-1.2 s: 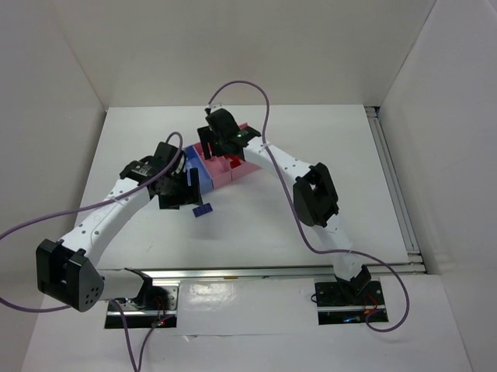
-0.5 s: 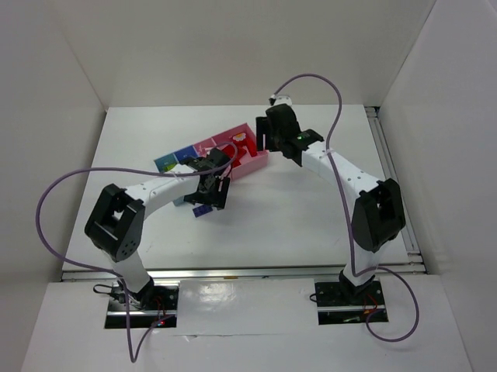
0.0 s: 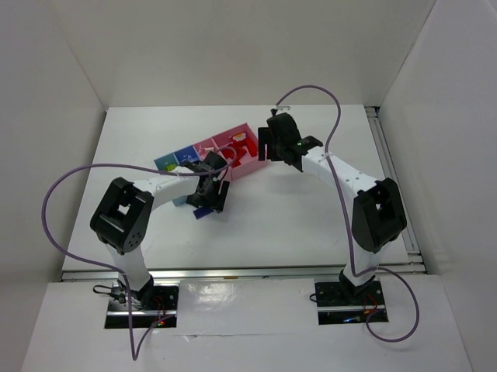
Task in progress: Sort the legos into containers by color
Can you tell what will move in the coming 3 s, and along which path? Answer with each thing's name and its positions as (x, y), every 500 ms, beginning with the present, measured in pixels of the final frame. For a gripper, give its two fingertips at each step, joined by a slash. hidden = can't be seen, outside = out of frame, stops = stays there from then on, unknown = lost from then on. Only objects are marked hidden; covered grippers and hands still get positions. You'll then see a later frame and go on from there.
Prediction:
dark blue lego brick: (203, 212) (214, 219) (217, 208) (218, 177) (198, 166) (192, 176) (192, 177)
robot's left gripper: (198, 206)/(218, 211) (210, 216)/(227, 220) (218, 221)/(224, 223) (215, 177)/(222, 177) (193, 166)/(202, 163) (197, 166)/(219, 162) (190, 166)/(214, 164)
robot's right gripper: (262, 153)/(281, 152) (262, 154)/(282, 153) (262, 154)/(281, 154) (267, 153)/(287, 153) (277, 151)/(297, 152) (287, 151)/(312, 157) (314, 158)/(336, 171)

